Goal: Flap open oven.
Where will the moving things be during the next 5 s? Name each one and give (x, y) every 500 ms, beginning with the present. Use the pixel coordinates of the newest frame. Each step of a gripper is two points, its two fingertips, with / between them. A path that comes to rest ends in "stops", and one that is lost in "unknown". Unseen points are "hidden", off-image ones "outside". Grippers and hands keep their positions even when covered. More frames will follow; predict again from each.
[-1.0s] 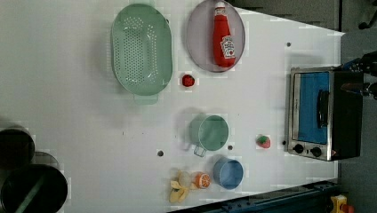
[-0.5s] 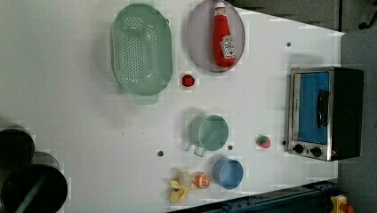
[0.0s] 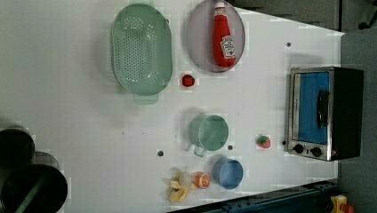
oven door with blue window and black handle: (313, 108) (313, 108) (313, 108) (313, 108) (313, 108) (313, 108) (313, 108) (312, 108) (311, 108) (304, 108) (294, 108)
robot gripper: outside (350, 135)/(353, 132) (348, 132)/(350, 129) (346, 124)/(347, 121) (341, 118)/(342, 115) (333, 115)/(333, 112) (324, 113)/(325, 110) (321, 112)/(321, 109) (315, 111)/(315, 108) (300, 108)/(300, 105) (281, 108)/(281, 104)

